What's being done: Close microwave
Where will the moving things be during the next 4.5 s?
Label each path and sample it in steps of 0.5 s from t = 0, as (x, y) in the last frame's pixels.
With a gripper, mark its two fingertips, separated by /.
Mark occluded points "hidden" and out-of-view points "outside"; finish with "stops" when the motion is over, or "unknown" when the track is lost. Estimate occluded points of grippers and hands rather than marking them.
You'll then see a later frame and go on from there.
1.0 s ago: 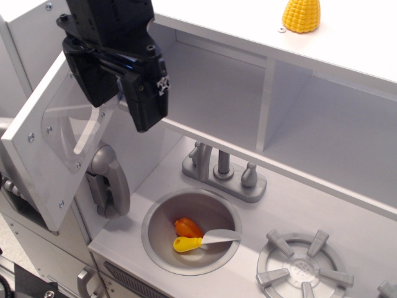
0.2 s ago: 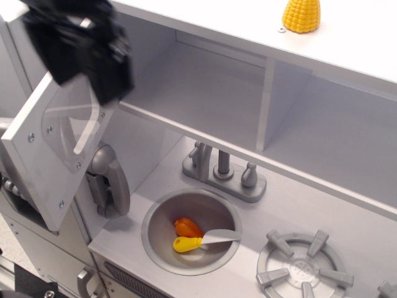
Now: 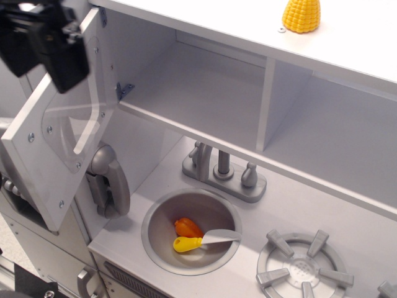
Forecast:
white microwave door with gray handle: (67, 122) (67, 122) (83, 123) (119, 123) (137, 118) (137, 118) (147, 113) (173, 94) (182, 83) (182, 82)
black two-finger gripper: (19, 76)/(63, 92) (5, 86)/(49, 102) (41, 109)/(88, 124) (92, 106)/(144, 121) (122, 46)/(189, 53) (49, 110)/(107, 131) (63, 129)/(114, 150) (135, 95)/(185, 114) (172, 76)/(220, 93) (147, 91)/(194, 109)

